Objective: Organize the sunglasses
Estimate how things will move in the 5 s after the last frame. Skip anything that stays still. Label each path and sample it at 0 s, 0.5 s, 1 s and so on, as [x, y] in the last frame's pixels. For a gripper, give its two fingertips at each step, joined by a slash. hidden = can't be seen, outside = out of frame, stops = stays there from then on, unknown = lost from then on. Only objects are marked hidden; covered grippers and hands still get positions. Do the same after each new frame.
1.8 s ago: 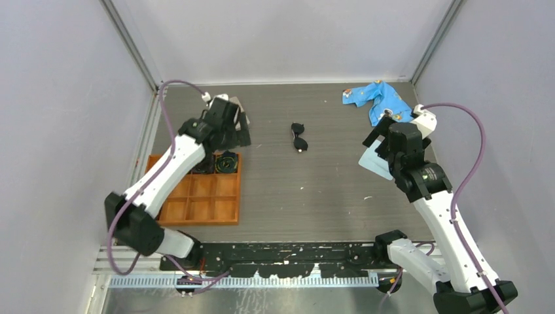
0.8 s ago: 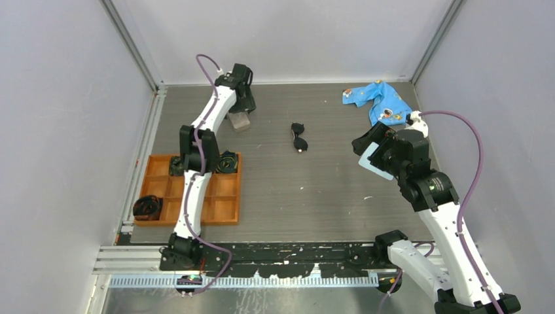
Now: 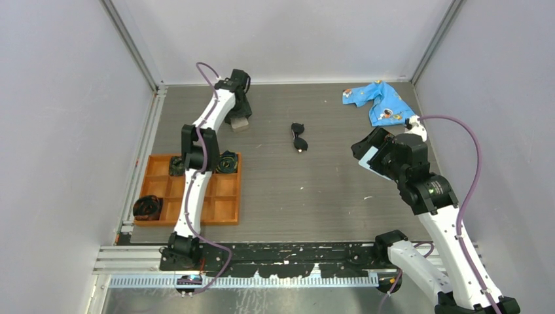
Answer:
beige glasses case with green lining: [236, 114] [250, 114] [268, 124] [285, 130] [289, 130] [288, 130] [287, 131] [287, 131] [286, 130] stops
robot's left gripper: [232, 123]/[244, 118] [236, 134]/[250, 128] [262, 137]/[271, 132] [287, 148]/[290, 144] [288, 146]/[289, 141] [288, 144]/[288, 140] [287, 146]/[288, 141] [286, 146]/[286, 141] [285, 146]/[285, 138] [284, 144]/[284, 139] [278, 144]/[275, 138]
robot's right gripper: [354, 146]/[375, 160] [346, 150]/[367, 163] [313, 128]/[322, 140] [294, 124]/[298, 131] [296, 124]/[298, 130] [292, 123]/[291, 129] [289, 125]/[287, 130] [288, 125]/[287, 131] [288, 125]/[286, 130] [288, 125]/[286, 130] [289, 131]/[283, 133]

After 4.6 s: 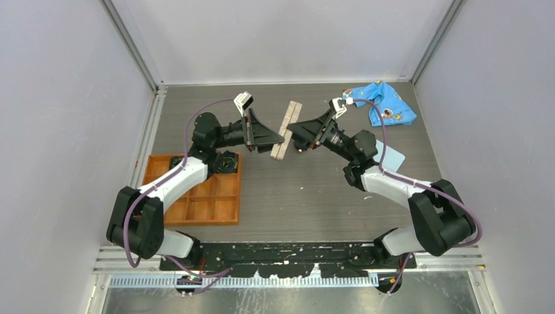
beige glasses case with green lining: [286, 130] [282, 130] [278, 129] [261, 116] [264, 127] [283, 176] [284, 175] [284, 171] [282, 169] [279, 168] [277, 167]
robot's left gripper: [284, 144]/[283, 139] [277, 143]/[272, 136] [270, 139]/[265, 130] [252, 123]/[245, 114] [250, 130]/[249, 124] [271, 173]/[279, 169] [274, 171]/[282, 168] [277, 166]/[285, 162] [269, 168]/[284, 163] [259, 147]/[277, 146] [247, 156]/[267, 156]
robot's right gripper: [288, 126]/[285, 131] [289, 130]/[282, 132] [286, 130]/[279, 131] [285, 138]/[282, 141] [304, 143]/[305, 149] [349, 150]/[364, 161] [354, 157]/[370, 168] [356, 161]/[373, 171] stops

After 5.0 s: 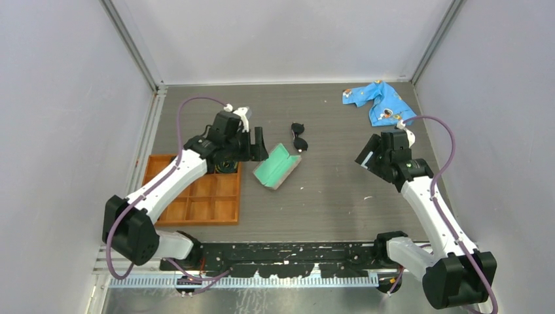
beige glasses case with green lining: [277, 167] [277, 167] [278, 167] [278, 165] [267, 153] [260, 140] [263, 140] stops
robot's left gripper: [248, 156]/[267, 156] [255, 149]/[275, 152] [262, 161]/[272, 162] [268, 162]/[271, 163] [257, 149]/[260, 150] [252, 128]/[255, 130] [253, 128]/[262, 136] [247, 116]/[269, 129] [277, 173]/[299, 182] [267, 172]/[290, 179] [263, 178]/[286, 184]
robot's right gripper: [358, 159]/[377, 171] [356, 158]/[374, 170] [356, 156]/[374, 168] [355, 157]/[372, 168] [354, 157]/[371, 168] [354, 158]/[372, 169] [357, 162]/[375, 173] [364, 159]/[382, 171] [365, 161]/[370, 164] [361, 159]/[367, 162] [356, 156]/[360, 158]

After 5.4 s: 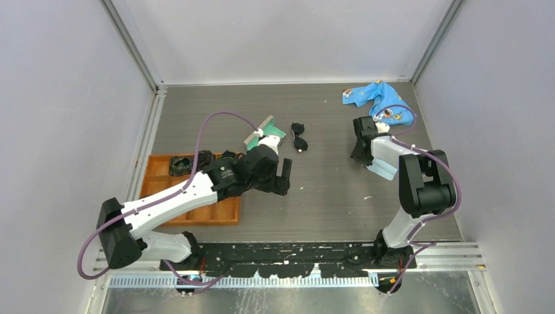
pale blue cleaning cloth: [382, 161] [383, 161] [382, 161] [381, 161] [367, 164] [336, 174] [317, 180] [317, 180] [317, 180] [319, 182] [321, 184]
robot's left gripper: [265, 179]/[288, 185] [267, 179]/[290, 185] [268, 179]/[291, 185] [268, 179]/[291, 185] [266, 178]/[290, 184] [253, 174]/[278, 179] [249, 175]/[274, 179] [277, 192]/[293, 196] [283, 198]/[294, 199] stops
robot's right gripper: [358, 160]/[363, 162] [358, 159]/[363, 162] [360, 160]/[366, 163] [362, 160]/[363, 161] [354, 162]/[354, 162] [310, 184]/[310, 185] [301, 180]/[311, 183] [339, 192]/[344, 195] [332, 195]/[335, 196] [333, 192]/[333, 192] [337, 200]/[342, 203]

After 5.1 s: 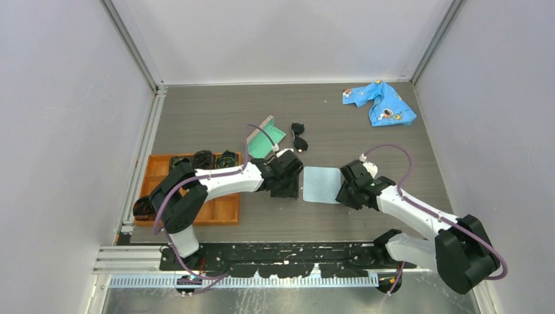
robot's left gripper: [286, 196]/[297, 196] [298, 199]/[305, 198] [302, 199]/[306, 198] [305, 199]/[306, 199] [306, 199]/[306, 199] [305, 199]/[305, 199] [304, 199]/[304, 199] [304, 199]/[304, 199] [304, 199]/[304, 199] [302, 197]/[302, 197] [304, 188]/[304, 188]
robot's right gripper: [338, 200]/[345, 203] [342, 198]/[349, 202] [343, 197]/[350, 201] [340, 199]/[345, 201] [339, 201]/[341, 202] [341, 202]/[341, 202] [340, 198]/[342, 199] [337, 201]/[340, 203] [337, 201]/[337, 201] [337, 198]/[337, 198] [338, 190]/[338, 190]

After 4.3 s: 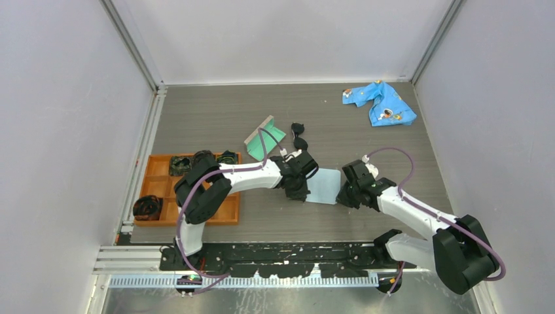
pale blue cleaning cloth: [323, 186] [322, 183] [322, 179] stops
robot's left gripper: [303, 198]/[303, 198] [303, 192]/[303, 192] [305, 184]/[305, 184] [306, 177]/[306, 177] [305, 177]/[305, 177] [304, 176]/[306, 176] [302, 175]/[306, 174] [301, 179]/[305, 178] stops
robot's right gripper: [338, 200]/[338, 200] [337, 193]/[337, 193] [340, 188]/[340, 188] [341, 180]/[341, 180] [340, 179]/[340, 179] [339, 176]/[340, 177] [339, 174]/[343, 176] [336, 175]/[340, 177] [333, 177]/[338, 180] stops

